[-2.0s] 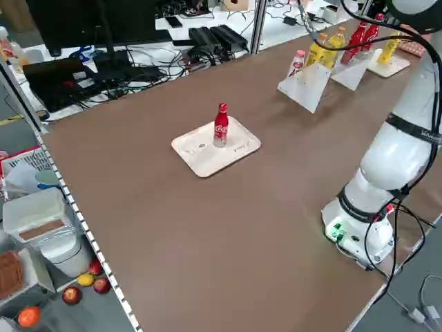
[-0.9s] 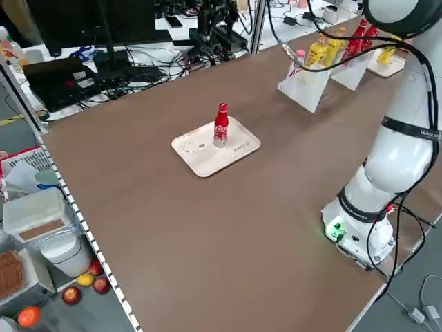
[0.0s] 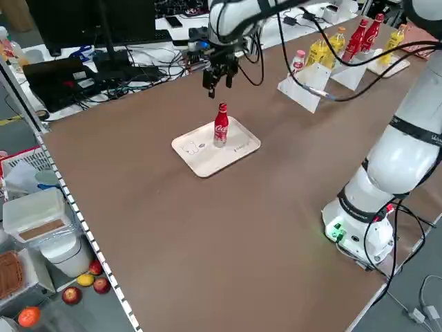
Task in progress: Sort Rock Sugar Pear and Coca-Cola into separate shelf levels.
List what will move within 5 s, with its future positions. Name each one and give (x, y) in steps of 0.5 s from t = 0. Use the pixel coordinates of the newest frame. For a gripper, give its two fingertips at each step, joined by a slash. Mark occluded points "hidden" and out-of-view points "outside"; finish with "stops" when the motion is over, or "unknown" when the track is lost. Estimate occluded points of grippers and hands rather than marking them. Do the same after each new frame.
red Coca-Cola bottle: (221, 127) (221, 127) (221, 127) (221, 127) (221, 127) (223, 123) (233, 101) (243, 79) (258, 57) (282, 35) (306, 22)
left gripper: (211, 98)/(229, 87) (212, 104)/(229, 94) (213, 110)/(228, 102) (214, 113)/(228, 106) (217, 114)/(227, 108) (221, 109)/(229, 104) (232, 84)/(240, 79) (243, 60)/(251, 55) (260, 36)/(268, 31) (285, 14)/(293, 9) outside

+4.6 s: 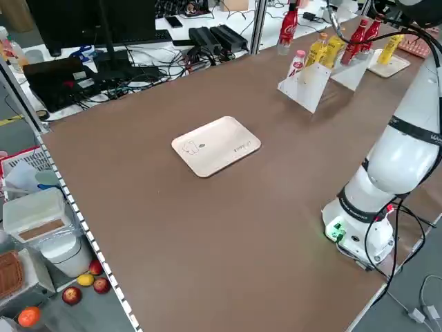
red Coca-Cola bottle: (287, 30) (311, 20) (331, 14) (341, 27) (346, 36) (343, 41) (339, 45) (337, 47) stops
yellow pear drink bottle: (390, 47) (390, 47) (390, 47) (391, 45) (389, 42) (385, 36) (381, 30) (376, 28) (370, 26) (363, 25) (354, 29)
left gripper: (290, 9)/(298, 5) outside outside outside (349, 18)/(357, 14) (346, 22)/(354, 18) (343, 26)/(350, 23) (341, 28)/(349, 25) (340, 29)/(348, 26) (339, 29)/(348, 25) (338, 20)/(350, 15)
right gripper: (397, 29)/(407, 31) (397, 29)/(406, 31) (398, 28)/(405, 30) (398, 26)/(406, 28) (397, 23)/(404, 25) (393, 17)/(400, 19) (388, 11)/(396, 13) (382, 8)/(390, 10) (376, 6)/(384, 8) (369, 6)/(376, 8) (359, 10)/(367, 12)

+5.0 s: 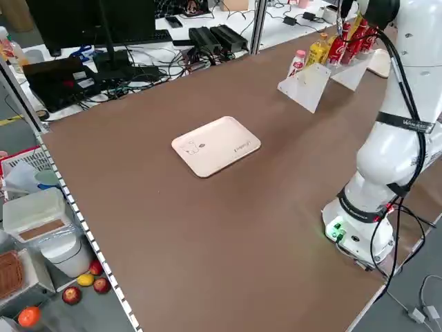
yellow pear drink bottle: (354, 29) (351, 32) (349, 35) (347, 38) stops
right gripper: (359, 10)/(367, 12) (356, 12)/(363, 14) (353, 15)/(360, 17) (351, 19)/(358, 21) (350, 18)/(359, 20) (349, 17)/(360, 20) (349, 17)/(360, 19) outside outside outside outside

